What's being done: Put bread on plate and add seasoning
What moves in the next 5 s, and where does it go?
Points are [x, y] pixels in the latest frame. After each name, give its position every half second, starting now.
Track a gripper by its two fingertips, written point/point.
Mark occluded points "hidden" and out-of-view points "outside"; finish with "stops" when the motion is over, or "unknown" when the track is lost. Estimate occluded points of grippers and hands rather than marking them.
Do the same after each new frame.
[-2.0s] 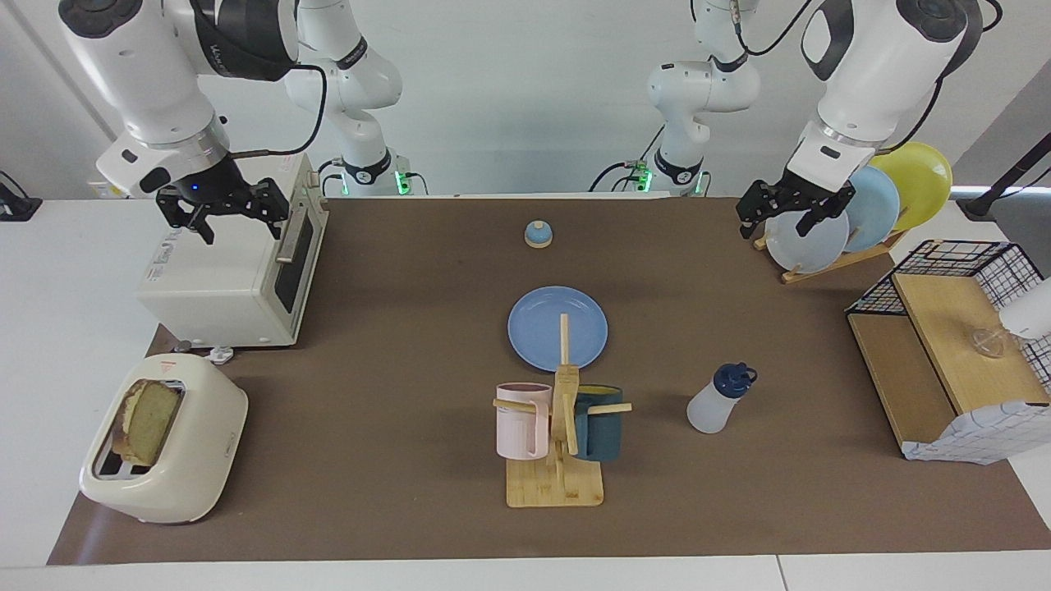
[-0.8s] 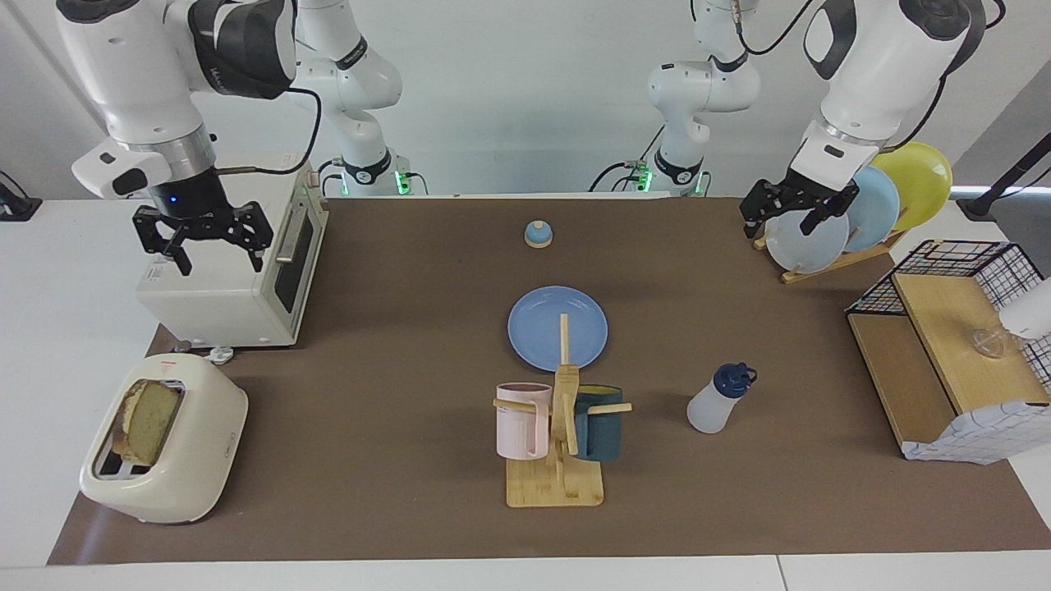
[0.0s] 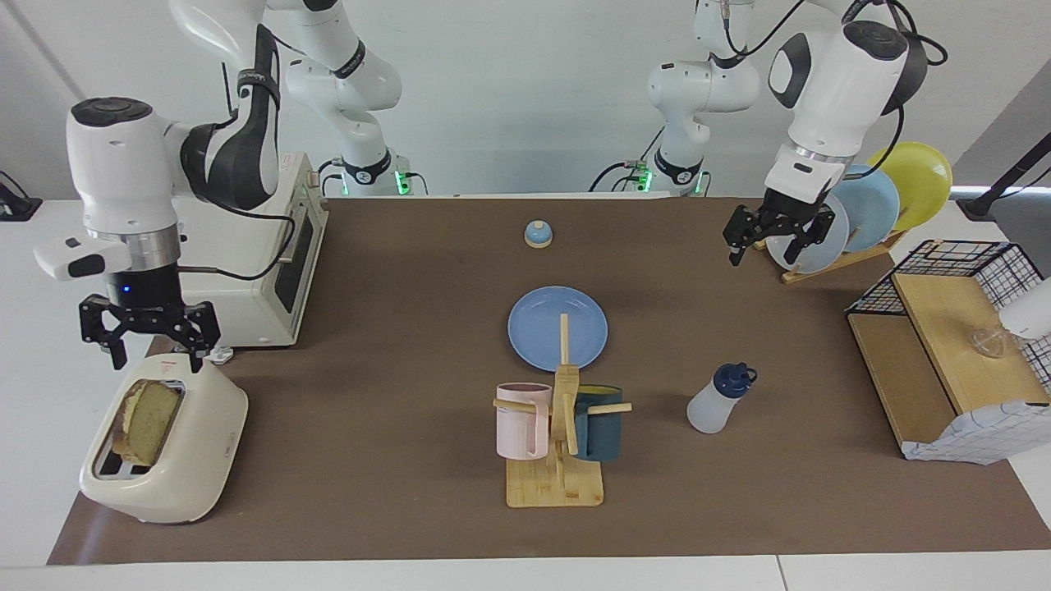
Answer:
slice of bread: [145, 427] [145, 427] [141, 427] [178, 411] [320, 367] [479, 328] [564, 310] [573, 309] [572, 309] [562, 309] [556, 309]
robot's left gripper: [738, 262]/[788, 260] [696, 285]/[744, 287] [683, 304]/[728, 307] [675, 331]/[718, 335] [662, 341]/[706, 345] [667, 361]/[711, 365] [683, 379]/[729, 379] [680, 392]/[725, 390] [689, 397]/[733, 394] [693, 408]/[739, 405] [695, 418]/[741, 414]
robot's right gripper: [123, 367]/[194, 371] [109, 392]/[174, 396] [125, 402]/[143, 402] [144, 389]/[151, 389] [313, 332]/[319, 332] [491, 303]/[496, 302] [555, 293]/[560, 293] [571, 288]/[575, 287] [561, 292]/[565, 291] [540, 297]/[544, 296] [531, 300]/[535, 300]

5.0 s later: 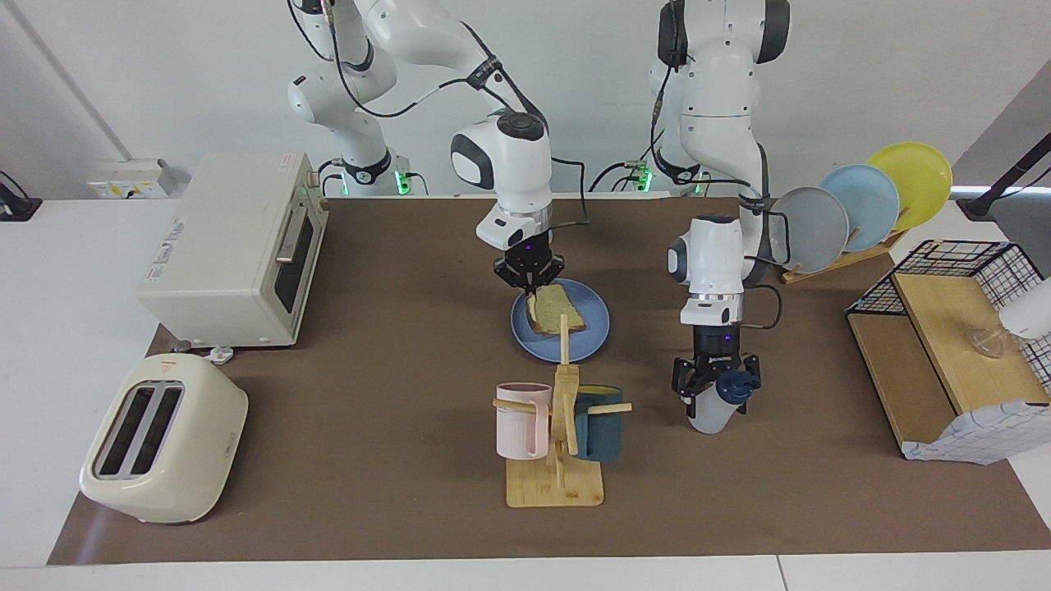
squeeze bottle with blue cap: [719, 401] [722, 401] [730, 403] [745, 404] [754, 392] [745, 352] [725, 293] [705, 248] [691, 231] [679, 216] [667, 209]
robot's left gripper: [695, 418]/[741, 414] [701, 422]/[739, 418] [714, 425]/[740, 422] [731, 427]/[754, 424] [737, 417]/[764, 417] [726, 375]/[754, 380] [711, 300]/[736, 313] [693, 251]/[712, 269] [684, 235]/[698, 254] [673, 220]/[683, 239] [661, 215]/[670, 235]
robot's right gripper: [530, 301]/[534, 300] [519, 306]/[523, 306] [510, 307]/[521, 308] [494, 300]/[538, 303] [412, 290]/[463, 294] [269, 254]/[328, 253] [268, 241]/[329, 239] [273, 235]/[331, 232] [340, 210]/[391, 194] [448, 161]/[499, 135] [559, 142]/[600, 118]

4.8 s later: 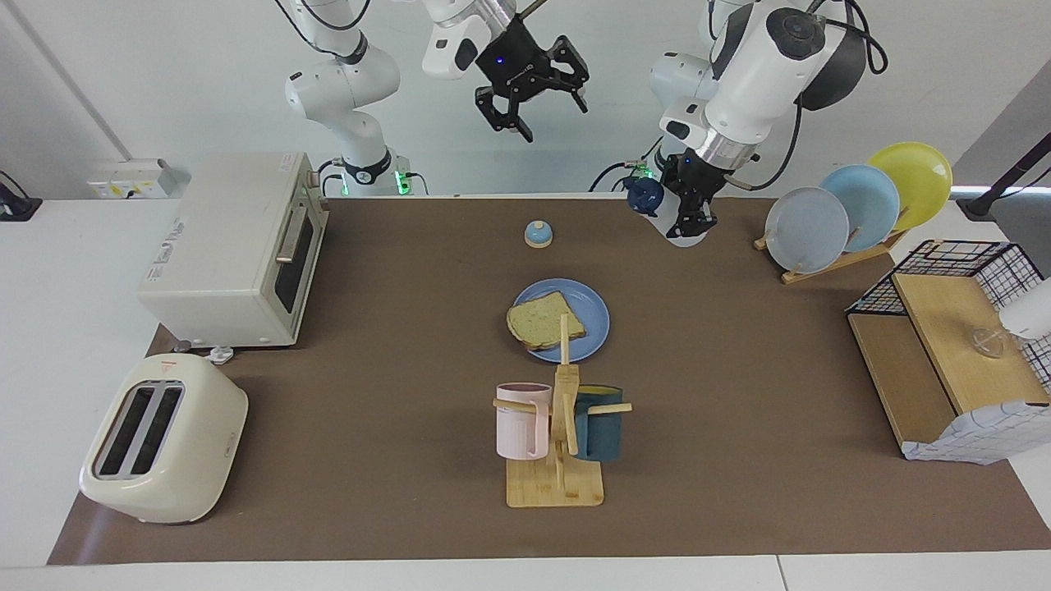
robot's right gripper: [534, 138]/[584, 111] [576, 166]/[610, 149] [605, 168]/[631, 154] [608, 177]/[631, 166] [611, 184]/[634, 173] [614, 183]/[632, 174] [623, 177]/[642, 169] stops

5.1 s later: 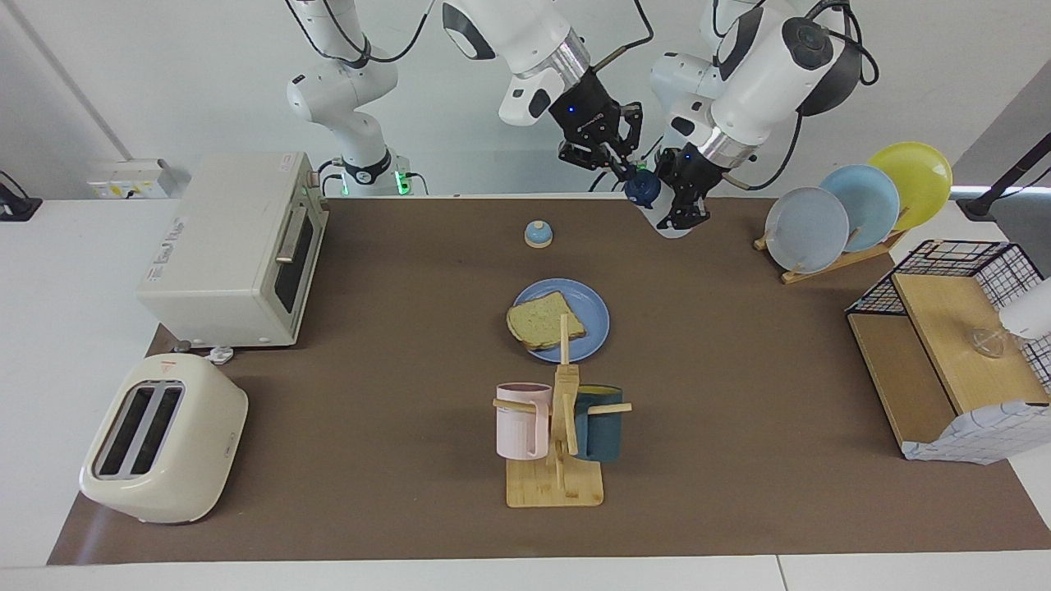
squeeze bottle with blue cap: [662, 204] [662, 204] [663, 205] [662, 206] [660, 207] [660, 207] [663, 208] [670, 214] [679, 221] [678, 225] [655, 224]
robot's left gripper: [654, 207]/[663, 228] [654, 207]/[663, 228] [656, 208]/[664, 229] [655, 209]/[664, 230] [653, 209]/[662, 229] [654, 210]/[663, 230] [655, 211]/[665, 231] [656, 220]/[669, 239] [668, 227]/[682, 246] [676, 233]/[687, 250] [666, 229]/[673, 244]
robot's right gripper: [626, 179]/[634, 175] [626, 179]/[633, 175] [629, 181]/[636, 179] [625, 188]/[631, 186] [617, 202]/[622, 201] [579, 225]/[595, 220] [435, 261]/[486, 254] [289, 261]/[346, 256] [259, 237]/[318, 230] [244, 235]/[300, 231] [239, 232]/[297, 227]

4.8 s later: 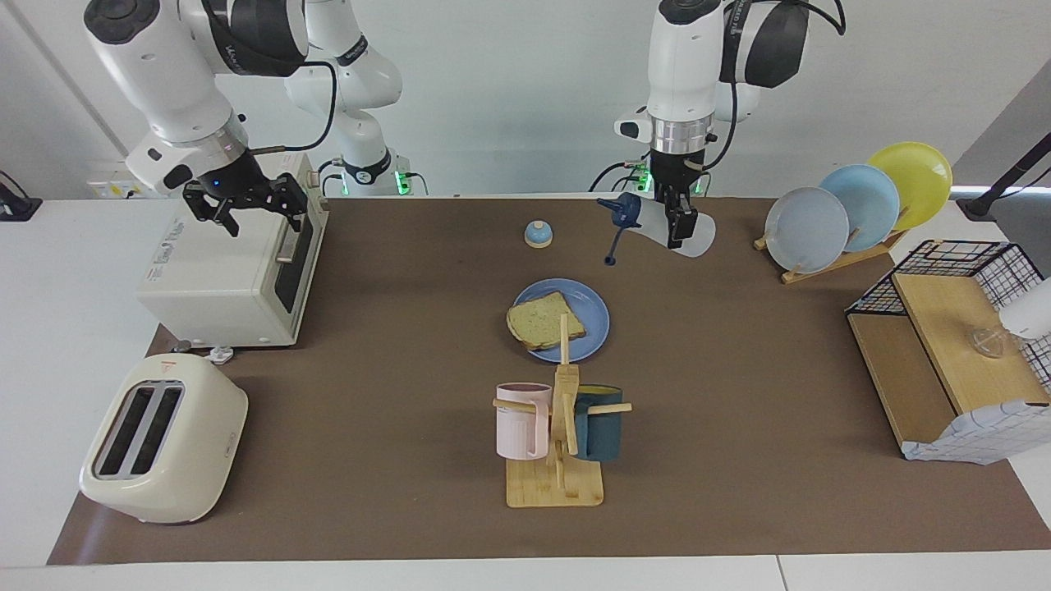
squeeze bottle with blue cap: [663, 223] [639, 225] [614, 229] [587, 242] [586, 254] [615, 277] [661, 304] [626, 290] [589, 265] [637, 295] [642, 303]
robot's left gripper: [668, 232]/[676, 248] [654, 226]/[659, 239] [631, 239]/[633, 251] [611, 249]/[609, 261] [604, 261]/[598, 273] [634, 282]/[628, 295] [692, 308]/[689, 322] [661, 298]/[655, 311] [611, 267]/[602, 279] [689, 311]/[685, 326] [673, 312]/[667, 326]
robot's right gripper: [238, 233]/[296, 229] [236, 232]/[295, 226] [234, 229]/[293, 224] [216, 227]/[275, 224] stops

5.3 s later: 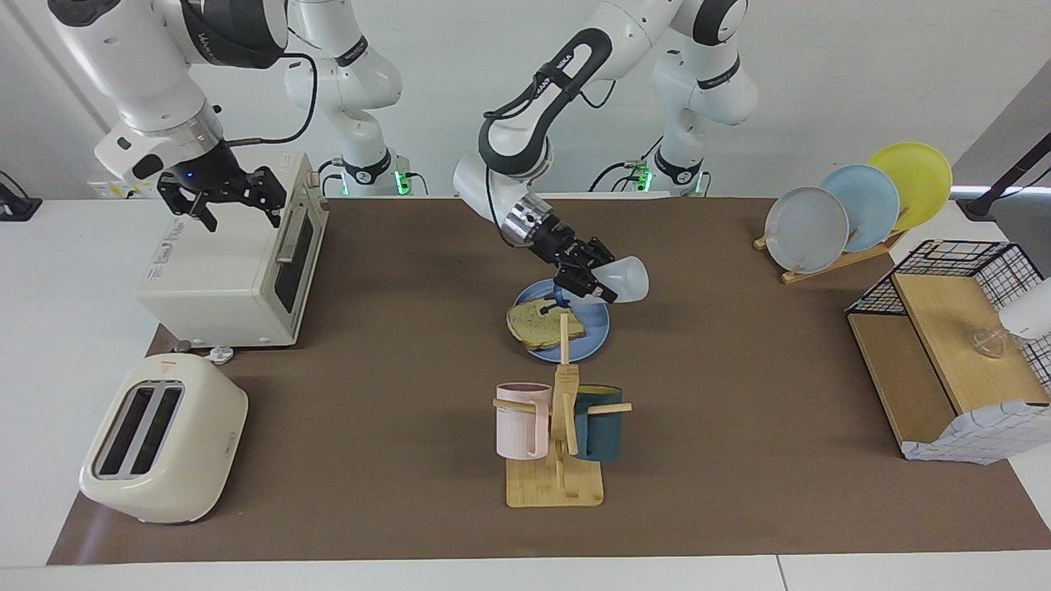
squeeze bottle with blue cap: [603, 284] [594, 271] [653, 311] [668, 325] [694, 344] [721, 362] [729, 366] [713, 365] [707, 372] [703, 378] [704, 381]
robot's left gripper: [627, 289]/[618, 301] [614, 273]/[605, 285] [678, 312]/[674, 326] [687, 328]/[687, 340] [715, 361]/[726, 372] [726, 369]/[748, 377] [716, 384]/[743, 389] [694, 382]/[719, 387] [687, 386]/[710, 391] [688, 396]/[711, 401] [685, 397]/[708, 403]

